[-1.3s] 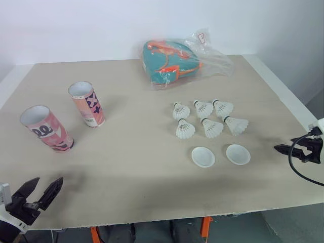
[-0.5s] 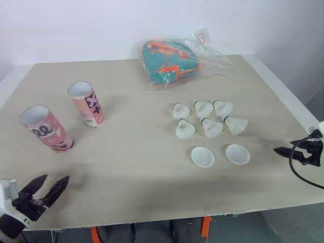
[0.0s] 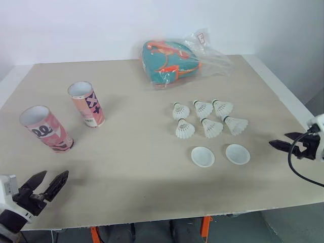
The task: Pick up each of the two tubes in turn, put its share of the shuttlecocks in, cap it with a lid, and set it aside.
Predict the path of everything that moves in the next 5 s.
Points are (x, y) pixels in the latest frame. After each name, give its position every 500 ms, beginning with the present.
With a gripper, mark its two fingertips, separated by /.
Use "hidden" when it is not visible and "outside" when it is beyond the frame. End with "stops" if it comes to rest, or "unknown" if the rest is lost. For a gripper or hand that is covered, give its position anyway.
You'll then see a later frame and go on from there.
pink tube with looped lettering: (48, 130) (47, 129) (47, 128) (46, 127) (43, 126) (47, 124) (49, 122) (49, 121) (50, 120) (83, 144) (104, 158)
left gripper: (47, 171)/(68, 171) (43, 162)/(66, 163) (40, 154)/(63, 156) (36, 146)/(61, 148) (40, 137)/(68, 137) (48, 131)/(76, 133) (50, 130)/(77, 132) (51, 129)/(76, 132) (52, 129)/(76, 131) (80, 150)/(91, 163) (97, 163)/(100, 182)
right gripper: (269, 142)/(284, 134) (232, 140)/(244, 128) (194, 138)/(204, 122) (157, 136)/(164, 116) (164, 134)/(174, 114) (166, 135)/(176, 116) (166, 137)/(176, 117) (166, 138)/(175, 118) (166, 140)/(175, 119) (168, 144)/(181, 128) (169, 144)/(184, 134)

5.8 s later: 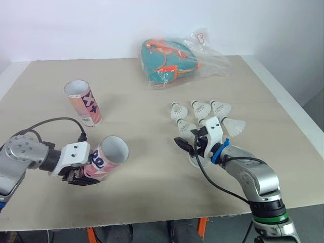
pink tube with looped lettering: (105, 159) (106, 158) (106, 158) (107, 158) (108, 158) (109, 156) (110, 155) stops
white shuttlecock: (185, 128) (182, 129) (183, 127) (184, 124) (184, 123) (169, 120) (143, 122) (128, 136) hidden hidden hidden
left gripper: (98, 162)/(100, 182) (99, 162)/(102, 181) (99, 162)/(102, 181) (99, 162)/(103, 181) (101, 161)/(104, 180) (102, 160)/(105, 179) stops
right gripper: (174, 139)/(191, 131) (163, 137)/(179, 130) (169, 133)/(180, 128) (175, 129)/(181, 126) (179, 128)/(182, 126) (167, 128)/(170, 125) (144, 132)/(145, 128) (131, 144)/(131, 139) (141, 138)/(146, 128) (149, 131)/(160, 117) (153, 124)/(166, 111)

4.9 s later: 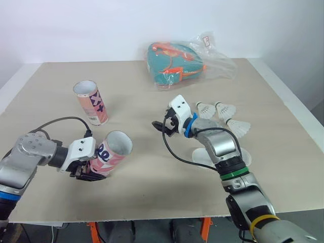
pink tube with looped lettering: (111, 154) (111, 154) (111, 154) (112, 153) (113, 153) (114, 153) (114, 153) (115, 154) (116, 154) (120, 152) (123, 152)
white shuttlecock: (177, 113) (178, 113) hidden hidden hidden (163, 98) (149, 125) (137, 135) (126, 144) (125, 146) (128, 146)
white shuttlecock: hidden hidden hidden hidden hidden (217, 132) (217, 132) (218, 132) (218, 132) (220, 133) (223, 134)
round white lid: (204, 158) (204, 158) (204, 158) (205, 158) (206, 159) (208, 160) (208, 160) (209, 161) (210, 161) (212, 161) (218, 163)
left gripper: (104, 158)/(106, 178) (104, 158)/(107, 178) (104, 158)/(108, 177) (105, 158)/(108, 177) (106, 158)/(109, 177) (107, 158)/(110, 177) (107, 158)/(110, 177) (108, 158)/(111, 177) (109, 158)/(112, 177) (113, 156)/(116, 175) (117, 156)/(120, 175)
right gripper: (152, 123)/(166, 110) (156, 129)/(168, 114) (162, 122)/(171, 112) (168, 116)/(175, 109) (165, 111)/(169, 106) (159, 107)/(162, 104) (148, 136)/(149, 131) (166, 141)/(171, 131) (184, 146)/(193, 131) (205, 157)/(219, 144) (206, 147)/(222, 138)

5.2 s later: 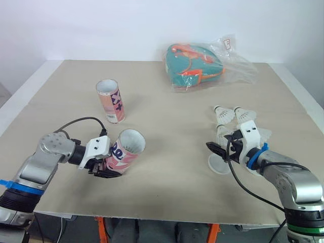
white shuttlecock: (225, 135) (228, 135) (232, 132) (215, 123) (191, 119) (151, 126) (144, 132) (131, 144) stops
right gripper: (206, 143)/(224, 136) (208, 142)/(225, 135) (218, 135)/(230, 128) (205, 130)/(212, 125) (186, 127)/(190, 125) (152, 136)/(153, 131) (149, 141)/(147, 131) (152, 154)/(141, 127) (164, 141)/(163, 131) (173, 140)/(174, 127) (182, 139)/(185, 122)

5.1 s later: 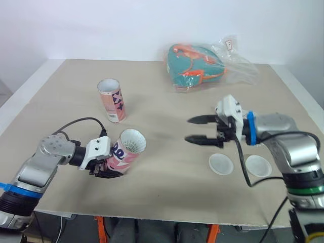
pink tube with looped lettering: (126, 152) (126, 152) (126, 151) (125, 151) (124, 151) (140, 147) (156, 143) (166, 141) (166, 143) stops
white shuttlecock: (131, 144) (131, 143) (130, 145) hidden hidden hidden hidden (167, 133) (167, 136) stops
round white lid: (221, 165) (222, 165) (222, 165) (222, 165) (220, 164) (221, 164) (221, 164) (221, 164) (219, 161) (204, 147) (175, 122)
left gripper: (119, 155)/(124, 175) (120, 155)/(124, 174) (120, 155)/(124, 174) (120, 155)/(124, 174) (119, 155)/(123, 174) (139, 152)/(143, 170) (159, 149)/(163, 165) (171, 148)/(175, 164) (171, 150)/(175, 166) stops
right gripper: (184, 139)/(187, 121) (154, 143)/(154, 134) (129, 149)/(127, 146) (125, 153)/(123, 150) (124, 151)/(121, 149) (160, 154)/(157, 145) (197, 157)/(193, 140) (218, 157)/(214, 140) (214, 154)/(213, 145) (198, 137)/(198, 133) (168, 111)/(167, 107)

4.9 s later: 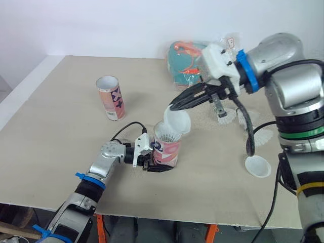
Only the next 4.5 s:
round white lid: (177, 120) (168, 130) (171, 129) (170, 131) (170, 133) (170, 134) (169, 131) (174, 136) (171, 135) (170, 134)
right gripper: (170, 109)/(170, 105) (159, 120)/(157, 117) (162, 120)/(160, 117) (161, 123)/(159, 119) (160, 126)/(158, 122) (160, 128)/(158, 125) (160, 124)/(158, 120) (166, 129)/(163, 125) (165, 133)/(159, 122) (167, 132)/(154, 108)

